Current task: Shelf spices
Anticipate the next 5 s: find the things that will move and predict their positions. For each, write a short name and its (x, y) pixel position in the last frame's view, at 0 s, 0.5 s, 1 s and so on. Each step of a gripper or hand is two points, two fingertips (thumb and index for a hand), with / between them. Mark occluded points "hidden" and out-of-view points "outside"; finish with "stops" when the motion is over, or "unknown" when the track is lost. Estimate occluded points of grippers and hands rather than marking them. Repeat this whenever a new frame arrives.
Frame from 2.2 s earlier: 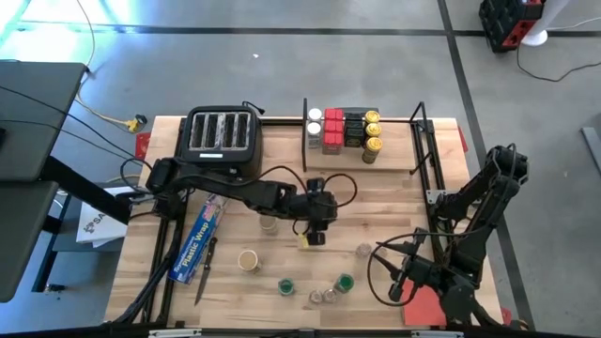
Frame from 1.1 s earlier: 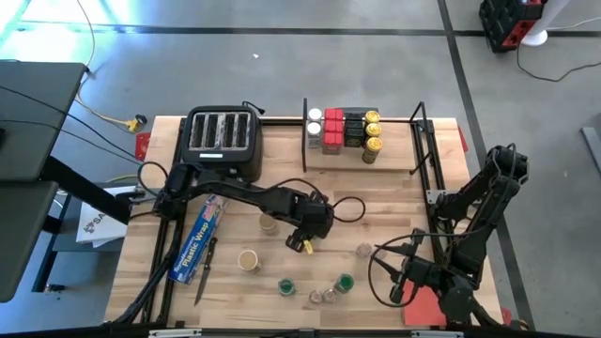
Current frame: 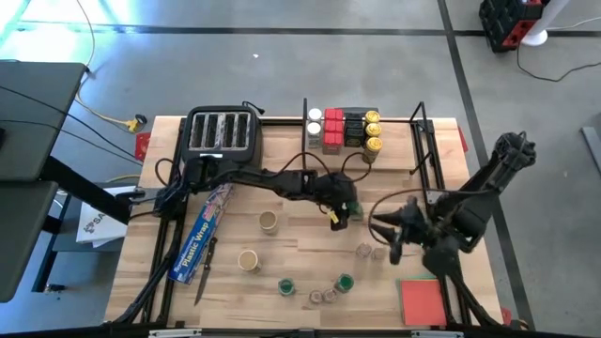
green-lidded spice jar: (353, 211) (352, 214) (352, 214) (352, 214) hidden hidden hidden hidden (401, 128) (396, 128) (393, 119)
robot's left gripper: (355, 199)/(356, 213) (350, 192)/(353, 209) (307, 195)/(314, 212) (292, 219)/(302, 235) (291, 220)/(301, 236) (291, 220)/(301, 236) (291, 218)/(302, 234) (292, 216)/(303, 231) (293, 214)/(304, 230) (296, 210)/(306, 225) (302, 206)/(312, 222)
robot's right gripper: (370, 225)/(373, 217) (369, 218)/(373, 209) (351, 214)/(360, 204) (345, 211)/(357, 202) (349, 215)/(361, 204) (358, 214)/(365, 205) (384, 164)/(387, 151) (399, 126)/(397, 114) (401, 127)/(401, 117) (396, 127)/(395, 116) (385, 117)/(383, 105)

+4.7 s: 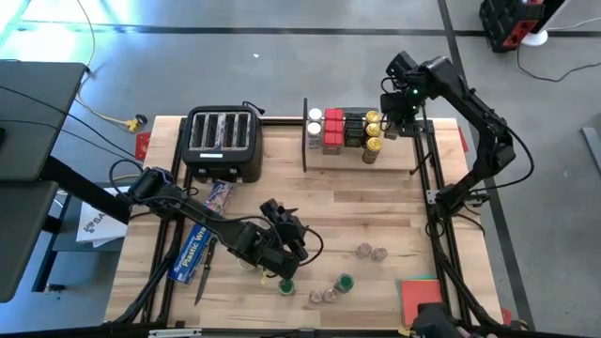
green-lidded spice jar: (393, 128) (392, 114) (389, 118) (387, 122) (387, 122) (387, 122) (387, 122) hidden hidden hidden (387, 122)
human hand: outside (460, 329)/(453, 302) (465, 321)/(465, 296) (465, 315)/(468, 289) (464, 314)/(468, 288) (463, 314)/(467, 288) (464, 320)/(464, 294) outside outside outside outside
robot's left gripper: (298, 208)/(308, 224) (304, 204)/(313, 220) (305, 205)/(314, 221) (305, 204)/(314, 221) (305, 204)/(314, 220) (305, 204)/(314, 221) (305, 205)/(315, 221) (307, 210)/(316, 227) (305, 214)/(314, 231) (294, 218)/(304, 235) (284, 219)/(294, 235)
robot's right gripper: (394, 128)/(393, 117) (385, 105)/(383, 93) (391, 117)/(389, 108) (388, 122)/(386, 113) (387, 124)/(384, 115) (388, 125)/(386, 115) (391, 123)/(389, 112) (398, 113)/(394, 99) (375, 175)/(370, 159) (361, 264)/(350, 249) (352, 290)/(340, 278)

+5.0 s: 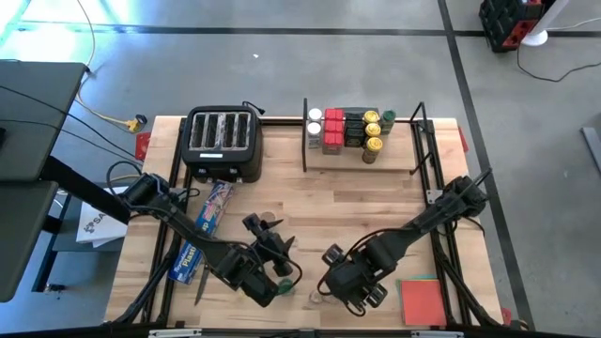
robot's right gripper: (352, 290)/(340, 278) (351, 289)/(336, 275) (351, 285)/(340, 276) (363, 238)/(356, 225) (389, 176)/(387, 164) (392, 156)/(392, 145) (389, 144)/(391, 133) (386, 139)/(388, 128) (388, 139)/(390, 124) (391, 135)/(394, 121) (394, 132)/(400, 118)

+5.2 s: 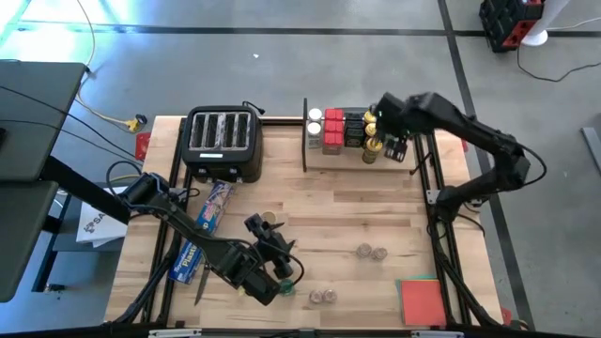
green-lidded spice jar: (286, 287) (286, 287) hidden hidden hidden (325, 272) (326, 272) (327, 271) (327, 271) (333, 262) (353, 222)
robot's left gripper: (284, 224)/(294, 241) (280, 269)/(280, 289) (284, 260)/(286, 279) (290, 272)/(289, 292) (272, 297)/(273, 309) (312, 262)/(313, 267) (317, 241)/(318, 246) (295, 241)/(296, 246) stops
robot's right gripper: (394, 143)/(400, 128) (369, 200)/(372, 183) (363, 236)/(366, 218) (363, 236)/(366, 218) (360, 233)/(364, 215) (360, 236)/(364, 217) (349, 261)/(348, 242) (331, 282)/(323, 263) (329, 281)/(321, 263) (333, 269)/(328, 256) (376, 191)/(375, 178)

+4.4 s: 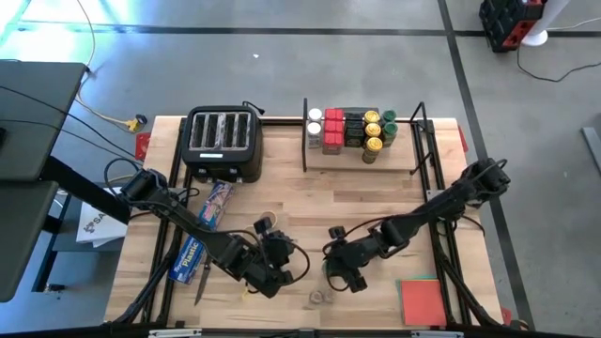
green-lidded spice jar: (330, 269) (349, 230) (368, 191) (388, 151) (386, 149) (387, 151) (388, 151) (389, 151) hidden hidden (388, 148)
robot's right gripper: (329, 274)/(324, 261) (367, 208)/(365, 194) (384, 168)/(385, 157) (384, 155)/(388, 144) (382, 151)/(387, 139) (383, 148)/(389, 133) (390, 166)/(397, 153) (386, 169)/(390, 164) (386, 163)/(386, 162) (385, 157)/(385, 157) (382, 163)/(383, 162)

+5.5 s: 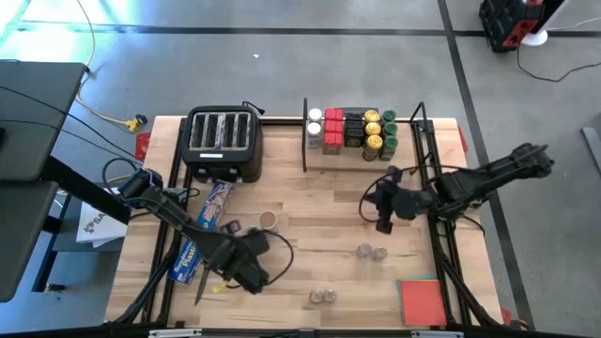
paper cup: (253, 238) (253, 238) (254, 238) (285, 227) (316, 216) (333, 208) (342, 209) (350, 215) stops
robot's left gripper: (250, 250)/(252, 255) (231, 244)/(241, 260) (249, 230)/(263, 246) (284, 246)/(292, 262) (325, 213)/(333, 228) (335, 200)/(341, 216) (344, 198)/(351, 216) (340, 195)/(348, 214) (315, 210)/(325, 230) (307, 213)/(318, 232) (306, 213)/(317, 232)
robot's right gripper: (363, 197)/(363, 197) (361, 208)/(361, 208) (361, 209)/(361, 209) (357, 210)/(357, 210) (358, 212)/(358, 212) (361, 211)/(361, 210) (357, 218)/(360, 208) (361, 218)/(366, 204) (358, 223)/(359, 206) (347, 223)/(345, 202) (350, 225)/(347, 205)

